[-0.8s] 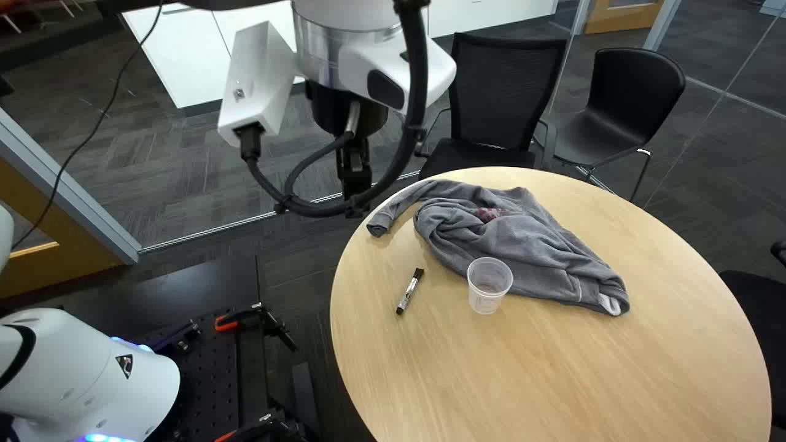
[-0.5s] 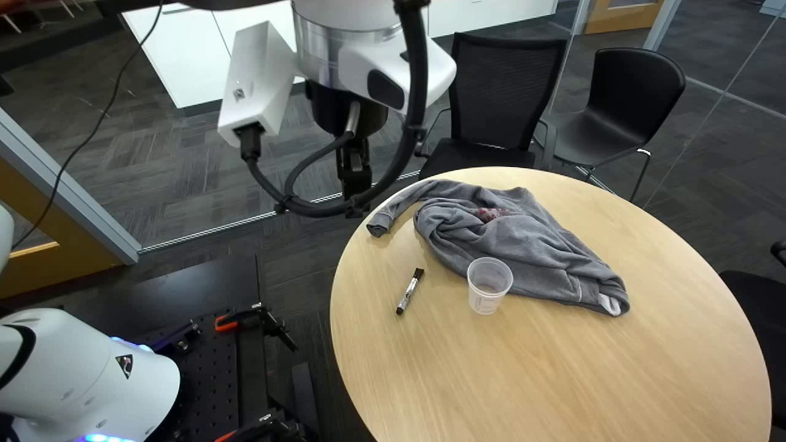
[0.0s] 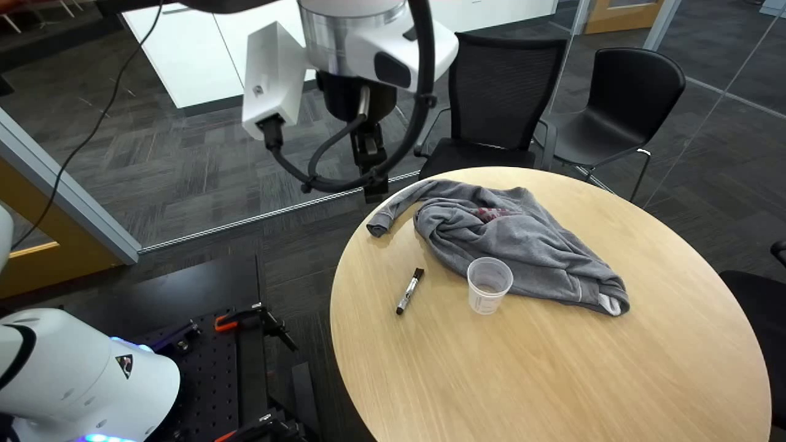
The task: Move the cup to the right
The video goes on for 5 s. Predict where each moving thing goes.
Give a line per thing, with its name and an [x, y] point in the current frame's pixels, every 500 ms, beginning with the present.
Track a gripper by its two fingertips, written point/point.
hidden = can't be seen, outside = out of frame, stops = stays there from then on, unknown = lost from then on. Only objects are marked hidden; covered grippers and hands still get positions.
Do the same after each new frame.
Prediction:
clear plastic cup: [489, 285] [489, 285] [489, 285] [489, 285] [489, 285] [489, 285] [489, 285] [489, 285] [491, 285] [500, 283] [515, 288]
gripper: [376, 199]/[364, 153] [414, 193]/[395, 157] [465, 227]/[439, 198] [483, 253]/[458, 223] [486, 267]/[462, 238] [489, 275]/[466, 247] [490, 276]/[467, 247] [495, 285]/[472, 257] [490, 286]/[479, 272] [487, 276]/[487, 275] [502, 276]/[502, 275]

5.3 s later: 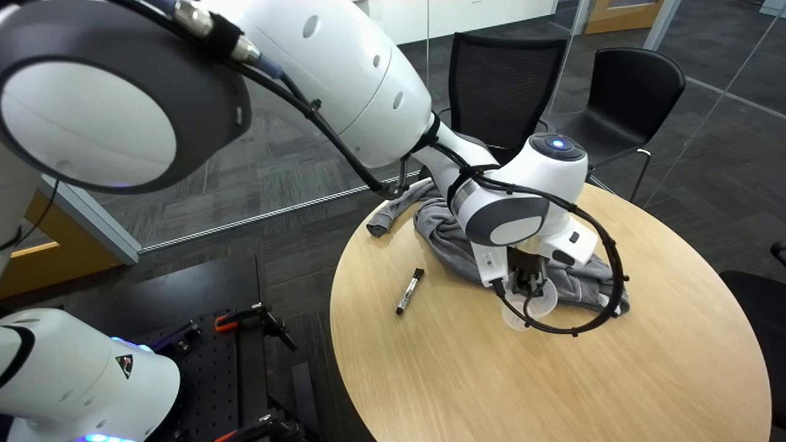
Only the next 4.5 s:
clear plastic cup: [529, 301] [536, 338] [539, 374] [535, 400] [533, 397] stops
gripper: [518, 291]/[517, 290] [531, 326]/[531, 324] [535, 362]/[536, 360] [533, 385]/[534, 384] [534, 383]/[535, 382] [539, 384]/[550, 362] [532, 373]/[555, 331] [507, 338]/[524, 292] [478, 309]/[483, 264] [472, 308]/[473, 263]

